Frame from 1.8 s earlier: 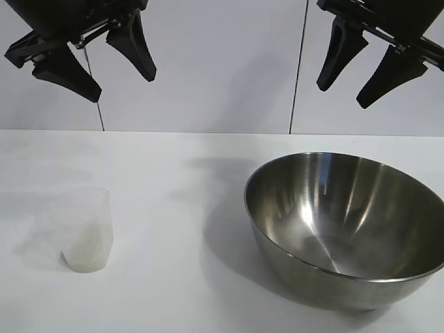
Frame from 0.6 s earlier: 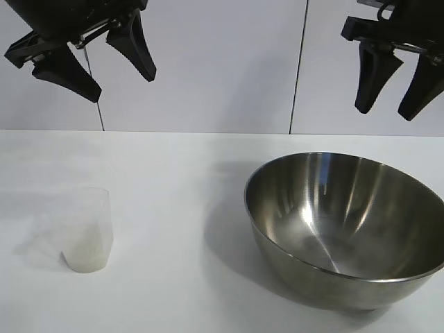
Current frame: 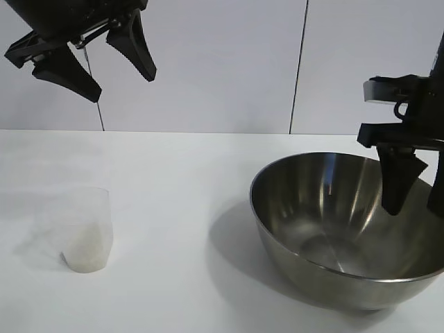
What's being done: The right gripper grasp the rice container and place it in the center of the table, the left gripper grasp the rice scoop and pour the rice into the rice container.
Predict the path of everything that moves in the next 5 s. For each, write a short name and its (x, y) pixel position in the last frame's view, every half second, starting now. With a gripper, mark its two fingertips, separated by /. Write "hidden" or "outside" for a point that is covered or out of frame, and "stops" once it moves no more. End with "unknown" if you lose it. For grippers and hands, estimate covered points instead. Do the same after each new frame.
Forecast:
stainless steel bowl: (352, 228) (354, 228) (354, 228) (354, 228) (342, 227) (306, 205) (254, 195) (230, 214) (221, 217) stops
right gripper: (393, 214)/(440, 217) (420, 184)/(443, 187) (429, 183)/(443, 185) (407, 209)/(441, 210) (393, 221)/(416, 218) (370, 214)/(385, 208) (324, 205)/(339, 200) (303, 222)/(318, 216) (291, 221)/(310, 220) (301, 184)/(330, 187) (316, 141)/(353, 148)

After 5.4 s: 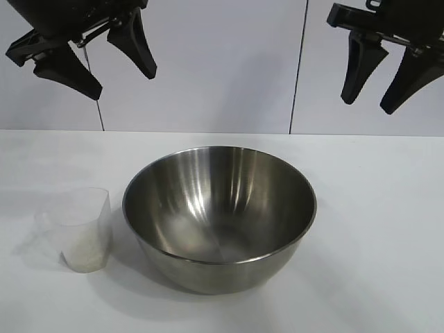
right gripper: (348, 103)/(388, 113) (351, 87)/(392, 98) (351, 84)/(392, 95) (350, 83)/(391, 94) (349, 82)/(390, 93) (349, 82)/(389, 93) (348, 81)/(389, 92) stops

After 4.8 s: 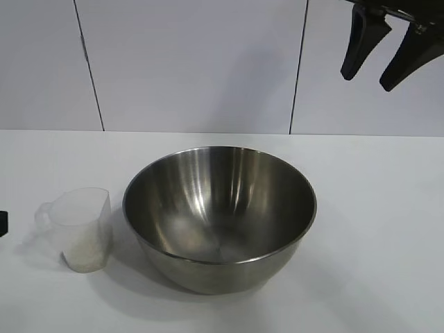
clear plastic rice scoop cup: (80, 229) (80, 229) (80, 229) (85, 226) (86, 225) (79, 225) (68, 219) (78, 153) (133, 123) (165, 121) (194, 124)
left gripper: outside outside (14, 255)/(51, 267) (27, 230)/(59, 239) (40, 215)/(64, 221) (46, 211)/(54, 215) (35, 205)/(42, 209) (45, 136)/(53, 140) (101, 99)/(109, 104) (140, 86)/(147, 91) (175, 88)/(182, 93)
right gripper: (347, 79)/(387, 90) (346, 78)/(386, 89) (345, 77)/(384, 88) (345, 77)/(384, 88) (345, 77)/(384, 88) (345, 77)/(384, 88) (345, 77)/(384, 88) (345, 76)/(384, 88) (344, 75)/(383, 86) stops

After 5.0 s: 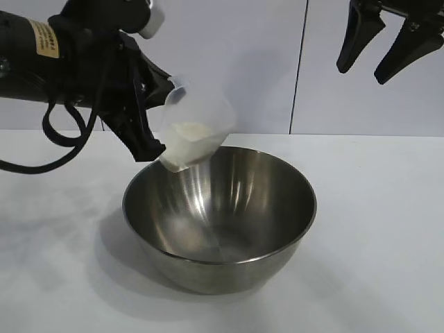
clear plastic rice scoop cup: (194, 123) (186, 124) (185, 108) (184, 99) hidden hidden (189, 68) (189, 68) hidden hidden (111, 12)
left gripper: (175, 89)/(181, 94) (182, 82)/(188, 86) (180, 65)/(187, 69) (184, 52)/(191, 55) (195, 43)/(202, 46) (199, 28)/(206, 31) (200, 20)/(207, 23) (201, 19)/(207, 22) (175, 6)/(182, 9) outside (71, 0)/(78, 2)

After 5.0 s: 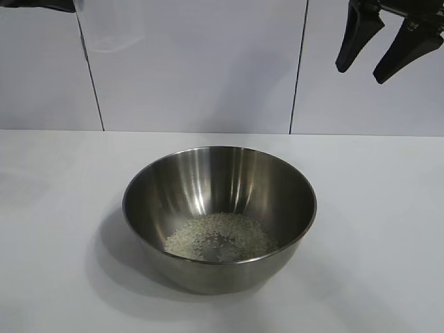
clear plastic rice scoop cup: (111, 12) (68, 42) (65, 132) (74, 170) (86, 198) (83, 207) (89, 209) (88, 207) stops
left gripper: (71, 0)/(78, 2) (33, 39)/(41, 50) (36, 118)/(41, 123) (49, 148)/(54, 155) (66, 173)/(70, 180) (64, 182)/(70, 190) (60, 176)/(74, 196) outside outside outside outside

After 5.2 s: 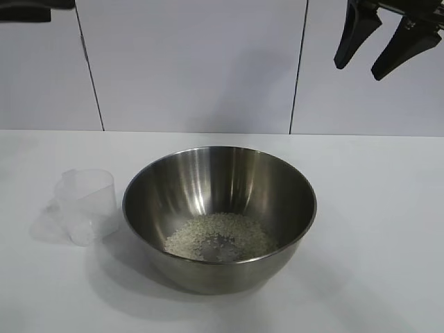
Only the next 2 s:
left gripper: outside outside (60, 51)/(96, 36) (95, 88)/(141, 72) (97, 94)/(144, 78)

